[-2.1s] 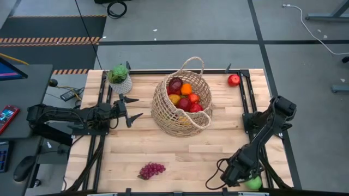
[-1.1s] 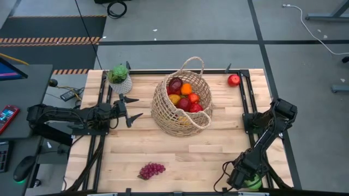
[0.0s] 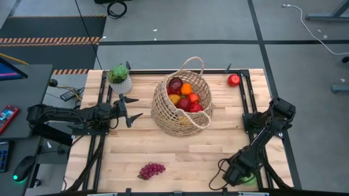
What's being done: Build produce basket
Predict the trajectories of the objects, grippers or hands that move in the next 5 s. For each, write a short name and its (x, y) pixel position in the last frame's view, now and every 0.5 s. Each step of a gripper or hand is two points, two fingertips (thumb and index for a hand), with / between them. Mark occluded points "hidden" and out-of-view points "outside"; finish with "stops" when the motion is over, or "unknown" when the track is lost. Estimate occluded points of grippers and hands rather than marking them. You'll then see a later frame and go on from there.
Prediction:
green apple: (248, 177) (230, 165) (212, 152) (199, 140) (196, 129) (192, 115) (190, 89) (189, 77) (188, 81) (187, 84) (186, 89)
robot's right gripper: (244, 184)/(255, 176) (229, 171)/(239, 162) (211, 159)/(219, 149) (201, 149)/(199, 135) (203, 134)/(199, 117) (196, 127)/(195, 107) (193, 96)/(196, 82) (193, 82)/(194, 70) (190, 78)/(191, 66) (191, 89)/(190, 75) (190, 94)/(186, 82)

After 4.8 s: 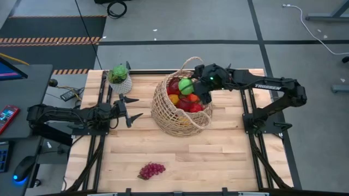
green apple: (187, 87) (184, 92) stops
robot's right gripper: (191, 93)/(188, 79) (190, 98)/(185, 86) (189, 99)/(185, 87) (189, 95)/(186, 81) (197, 70)/(202, 53) (221, 63)/(232, 55) (223, 77)/(235, 71) (224, 82)/(233, 75) (226, 80)/(236, 74) (225, 81)/(235, 78) (222, 81)/(232, 76)

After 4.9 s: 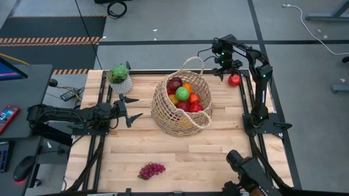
red pomegranate: (234, 80) (234, 81) (234, 81) (235, 80) (234, 80) (233, 80) (231, 81) (229, 80) (224, 69) (214, 65) (199, 80)
human hand: outside outside outside outside (255, 191)/(264, 179) (253, 189)/(260, 176) (253, 189)/(259, 176) (256, 191)/(263, 182) (258, 193)/(264, 187) outside outside
robot's right gripper: (221, 81)/(231, 78) (227, 78)/(238, 74) (229, 79)/(239, 74) (233, 84)/(239, 74) (238, 87)/(239, 76) (234, 88)/(235, 77) (232, 88)/(232, 77) (231, 88)/(234, 78) (221, 76)/(229, 67) (209, 65)/(216, 55) (197, 87)/(200, 74)

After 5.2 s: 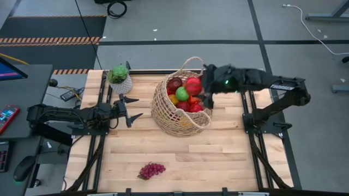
red pomegranate: (193, 86) (188, 85) (183, 85) (180, 83) (186, 82) (190, 84) (191, 75) (190, 75) (185, 84) (176, 91) (172, 95)
robot's right gripper: (192, 95)/(195, 80) (185, 88)/(187, 74) (185, 84)/(180, 76) (185, 84)/(184, 74) (186, 90)/(189, 73) (189, 99)/(188, 83) (187, 82)/(192, 75) (187, 82)/(191, 77) (184, 94)/(186, 79) (183, 97)/(179, 84) (181, 102)/(178, 89)

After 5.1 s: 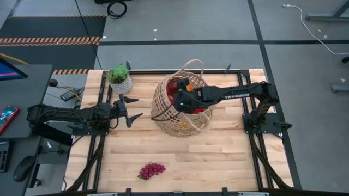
robot's left gripper: (139, 100)/(143, 113) (139, 100)/(143, 113) (139, 100)/(143, 113) (139, 100)/(143, 113) (139, 100)/(143, 113) (139, 100)/(143, 113) (139, 100)/(143, 113) (139, 100)/(143, 113) (139, 100)/(143, 113) (141, 106)/(143, 117) (142, 117)/(141, 126)
robot's right gripper: (181, 101)/(178, 87) (187, 84)/(190, 69) (200, 106)/(204, 88) (211, 113)/(212, 96) (223, 111)/(223, 96) (226, 113)/(225, 99) (223, 116)/(223, 102) stops

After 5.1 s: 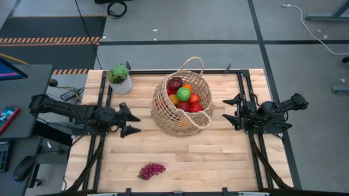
bunch of purple grapes: (152, 171) (152, 171) (152, 171) (152, 171) (152, 171) (152, 171) (151, 171) (151, 171) (150, 169) (149, 167) (148, 164)
robot's left gripper: (141, 121)/(141, 130) (140, 134)/(141, 144) (148, 145)/(146, 159) (151, 161)/(151, 176) (153, 164)/(155, 180) (152, 161)/(155, 176) (151, 159)/(155, 174) (152, 162)/(153, 172) (150, 162)/(150, 169) (153, 153)/(152, 159) (154, 153)/(154, 156)

